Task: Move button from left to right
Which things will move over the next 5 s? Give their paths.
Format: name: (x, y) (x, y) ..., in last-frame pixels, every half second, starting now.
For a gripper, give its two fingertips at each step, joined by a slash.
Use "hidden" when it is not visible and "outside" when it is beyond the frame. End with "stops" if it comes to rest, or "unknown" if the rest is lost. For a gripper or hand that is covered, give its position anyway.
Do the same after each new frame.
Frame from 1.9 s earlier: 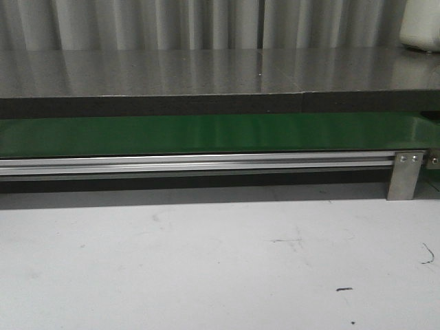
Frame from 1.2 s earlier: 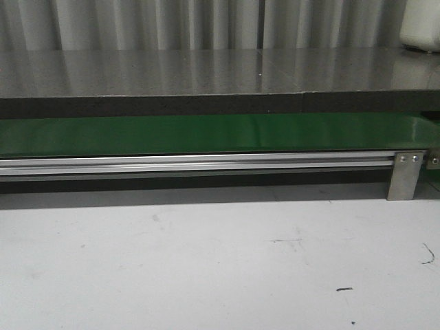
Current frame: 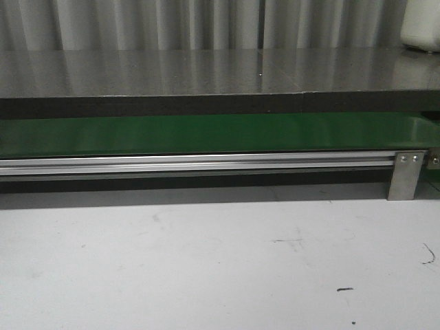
black push button with orange cap: hidden hidden (1, 124) (9, 126) (31, 127) (61, 127) (92, 126) (125, 126) (159, 125) (189, 125) (219, 124)

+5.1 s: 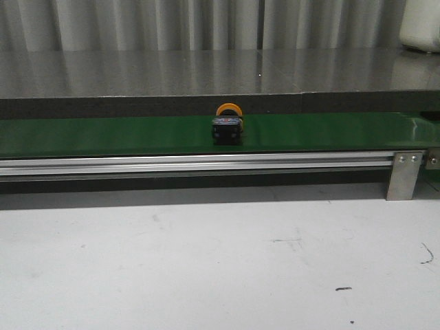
black push button with orange cap: (228, 124) (259, 123) (290, 122) (321, 121) (353, 120) (360, 120) (422, 79) hidden hidden hidden hidden
black robot gripper: outside outside outside (346, 79)/(404, 78) (333, 118)/(388, 117) (343, 125)/(379, 123) (408, 85)/(439, 85) outside outside outside outside

